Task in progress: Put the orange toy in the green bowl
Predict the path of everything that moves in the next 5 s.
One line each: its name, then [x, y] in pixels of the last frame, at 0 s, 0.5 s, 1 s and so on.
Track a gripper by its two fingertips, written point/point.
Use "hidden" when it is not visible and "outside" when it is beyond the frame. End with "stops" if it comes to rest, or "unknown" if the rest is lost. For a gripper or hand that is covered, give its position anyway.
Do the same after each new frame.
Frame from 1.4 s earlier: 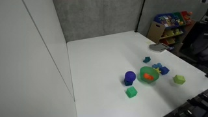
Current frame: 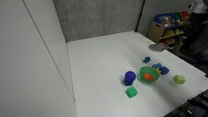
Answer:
yellow star-shaped toy: [157, 71] [157, 71] [157, 71] [157, 71] [157, 71] [157, 71] [157, 71] [157, 71] [155, 68] [153, 64] [151, 60]
gripper: [191, 36]/[185, 41] [179, 41]/[172, 45] [169, 49]/[162, 52] [164, 59]/[158, 62] [164, 66]/[157, 69] [162, 68]/[156, 71] [161, 68]/[155, 71] [159, 68]/[153, 72] [157, 70]/[154, 72] [156, 66]/[154, 67] [152, 58]/[150, 60]

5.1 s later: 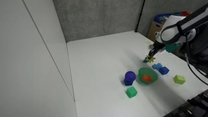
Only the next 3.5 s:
yellow star-shaped toy: [150, 59] [150, 63] [146, 72] stops
gripper: [151, 57]/[149, 59] [153, 59]/[151, 61] [156, 62]/[151, 66] [159, 57]/[154, 61] [174, 49]/[168, 54] [189, 39]/[182, 43] [201, 23]/[193, 25] [206, 17]/[197, 18]

